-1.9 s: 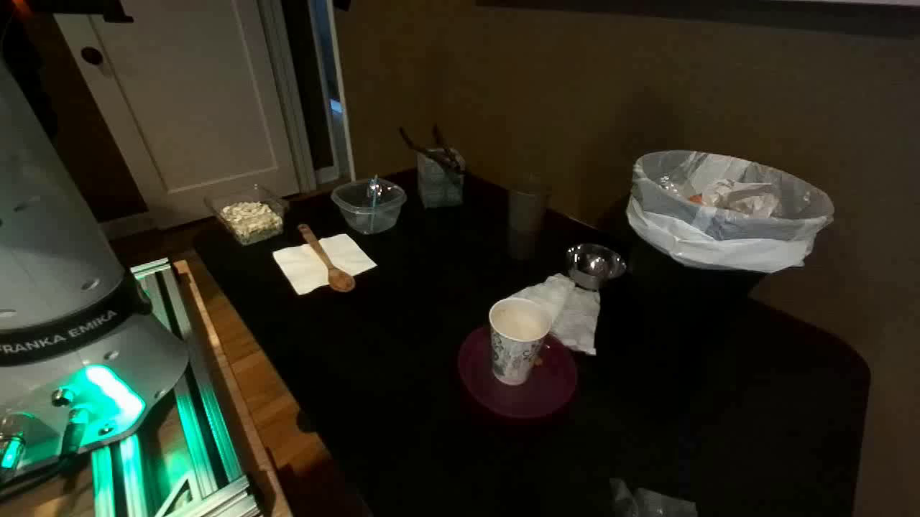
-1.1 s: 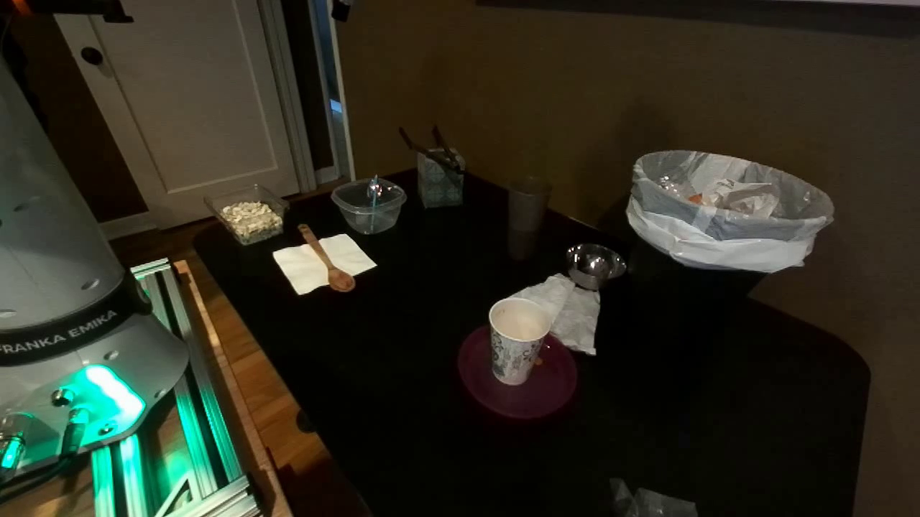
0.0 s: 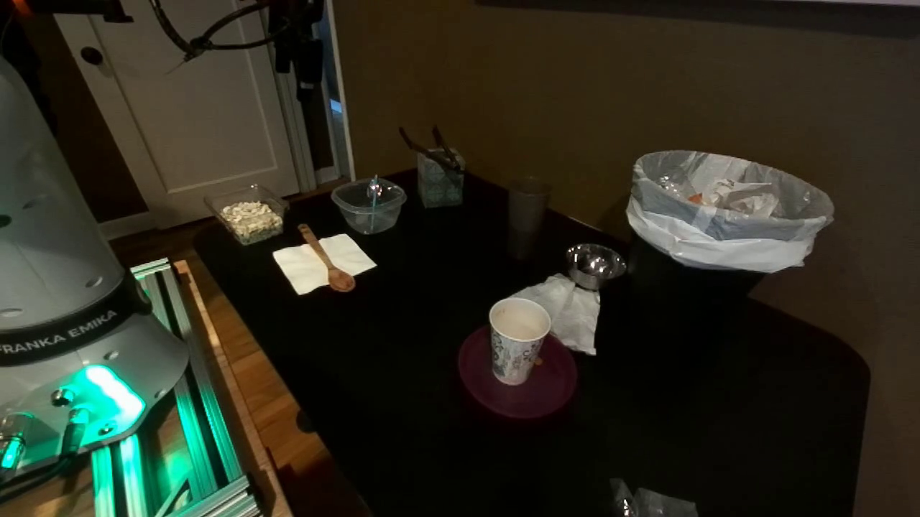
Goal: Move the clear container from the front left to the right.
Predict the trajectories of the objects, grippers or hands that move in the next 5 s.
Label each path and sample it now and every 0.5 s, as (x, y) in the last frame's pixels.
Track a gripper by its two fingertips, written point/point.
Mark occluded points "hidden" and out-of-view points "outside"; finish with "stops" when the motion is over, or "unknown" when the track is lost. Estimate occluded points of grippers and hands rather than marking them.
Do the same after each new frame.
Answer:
clear container of popcorn: (249, 214) (249, 214) (249, 214) (249, 214) (249, 214) (249, 214) (249, 214) (249, 215) (252, 208) (262, 190) (271, 172)
gripper: (305, 100)/(284, 74) (294, 130)/(271, 106) (274, 167)/(250, 146) (265, 172)/(240, 151) (267, 198)/(245, 176) (261, 213)/(240, 190) (272, 224)/(251, 202) (276, 230)/(264, 218) (272, 225)/(271, 224) (267, 211)/(266, 210) (292, 177)/(291, 176)

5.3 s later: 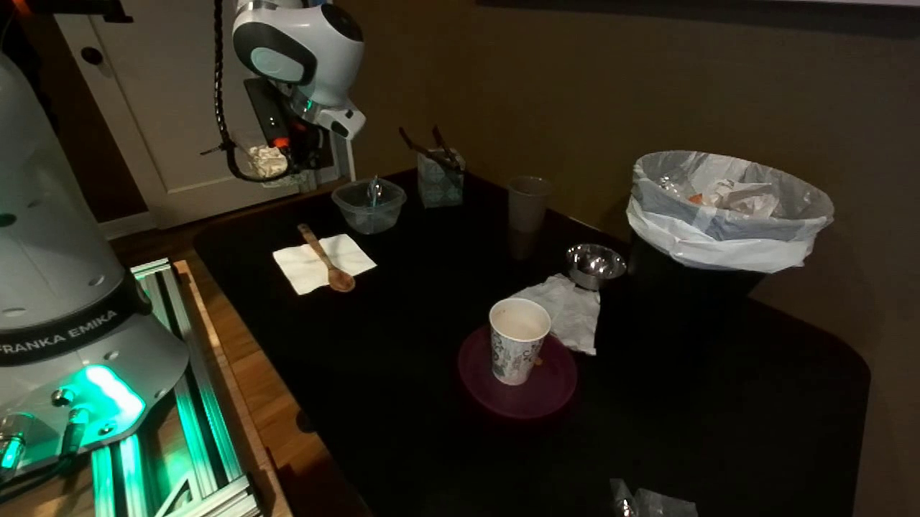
clear container of popcorn: (276, 162) (325, 149) (374, 135) (423, 123) (478, 134) (521, 147) (518, 173) (515, 199) (510, 224) (507, 244) (522, 249)
gripper: (294, 171)/(293, 170) (350, 145)/(350, 143) (417, 132)/(417, 130) (425, 135)/(425, 133) (478, 142)/(478, 140) (511, 172)/(512, 170) (489, 221)/(491, 220) (486, 219)/(488, 217) (483, 239)/(485, 238) (476, 250)/(477, 249) (489, 259)/(491, 258)

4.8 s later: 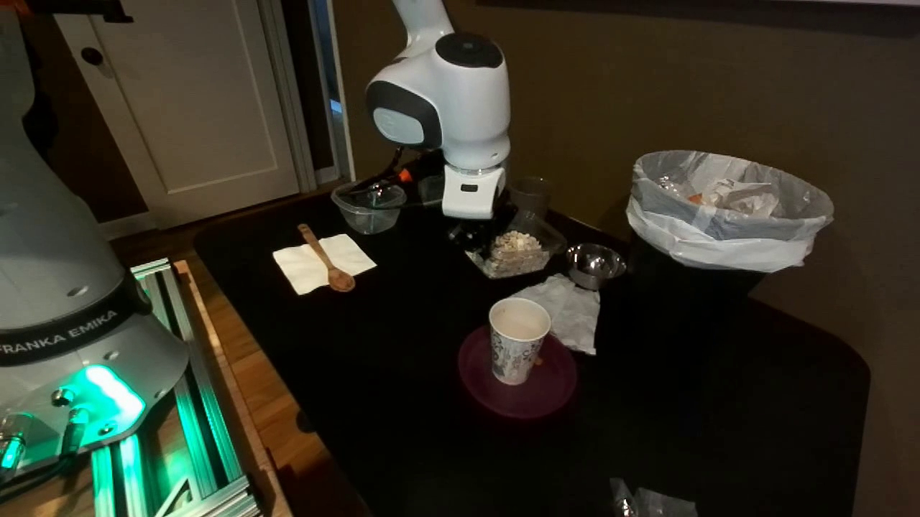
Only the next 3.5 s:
clear container of popcorn: (515, 248) (534, 251) (549, 261) (560, 265) (568, 269) (566, 283) stops
gripper: (483, 254)/(484, 253) (503, 259)/(504, 258) (519, 268)/(521, 267) (530, 275)/(532, 274) (542, 277)/(543, 276) (543, 293)/(545, 291) (539, 295)/(556, 276) (534, 273)/(554, 238)

